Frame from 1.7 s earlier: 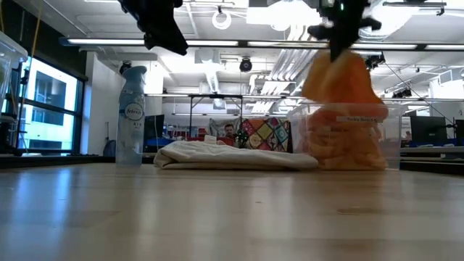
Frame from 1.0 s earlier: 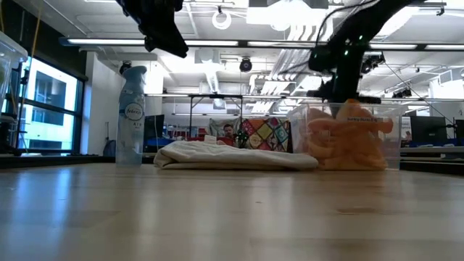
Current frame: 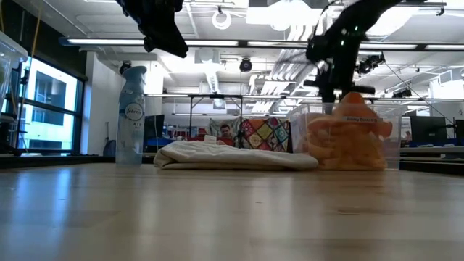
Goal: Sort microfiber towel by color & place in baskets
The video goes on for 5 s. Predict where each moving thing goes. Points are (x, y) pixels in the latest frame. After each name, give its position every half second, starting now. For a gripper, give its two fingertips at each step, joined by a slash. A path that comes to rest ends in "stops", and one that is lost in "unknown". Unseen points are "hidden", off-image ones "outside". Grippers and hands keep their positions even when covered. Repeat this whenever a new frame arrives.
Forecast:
robot's left gripper: (185, 56)/(187, 51) (185, 56)/(186, 51) (169, 60)/(169, 59) (151, 70)/(151, 70) (133, 70)/(133, 70) (121, 57)/(121, 57) (116, 45)/(116, 45) (121, 72)/(121, 72) (113, 68)/(113, 68) (108, 58)/(108, 58) (106, 54)/(106, 54)
robot's right gripper: (329, 122)/(338, 122) (327, 89)/(338, 92) (338, 63)/(339, 64) (318, 57)/(318, 57) (316, 57)/(316, 57) (316, 58)/(316, 58) (316, 58)/(316, 58) (317, 59)/(317, 59) (317, 59)/(317, 59) (317, 59)/(317, 59) (323, 71)/(323, 71)

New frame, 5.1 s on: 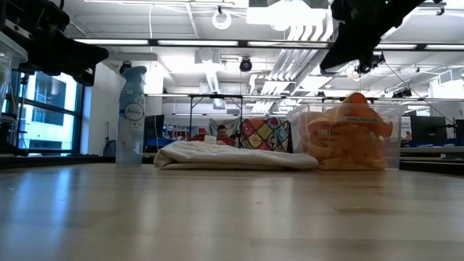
robot's right gripper: (322, 70)/(322, 70) (330, 80)/(330, 80) (343, 75)/(343, 75) (373, 42)/(373, 42) (375, 59)/(375, 59) stops

